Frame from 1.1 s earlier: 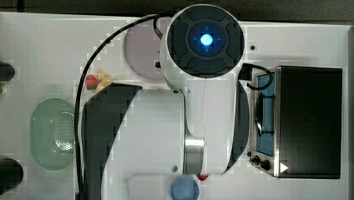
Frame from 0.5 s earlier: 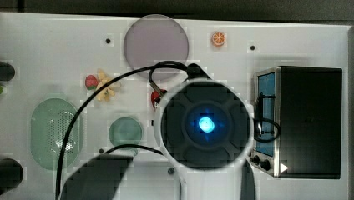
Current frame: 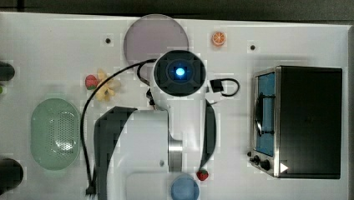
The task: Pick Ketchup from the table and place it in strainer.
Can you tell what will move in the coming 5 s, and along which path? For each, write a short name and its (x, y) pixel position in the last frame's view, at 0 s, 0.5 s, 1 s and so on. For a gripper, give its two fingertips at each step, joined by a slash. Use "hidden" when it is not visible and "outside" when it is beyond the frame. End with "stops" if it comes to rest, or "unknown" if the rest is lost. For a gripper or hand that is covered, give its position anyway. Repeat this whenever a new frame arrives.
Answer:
red ketchup bottle: hidden (164, 114) (164, 114) (164, 114) (164, 114) (155, 108) (133, 107) (83, 130) (70, 134) (66, 134) (64, 134)
gripper: (188, 117)/(160, 102) (184, 110)/(157, 110) (182, 107)/(158, 110) (177, 116)/(156, 119) (174, 117)/(159, 119) (170, 105)/(151, 109) (141, 103)/(119, 106) (88, 132)/(66, 133) (54, 140)/(31, 138) (65, 139)/(37, 134) (87, 136)/(60, 128)

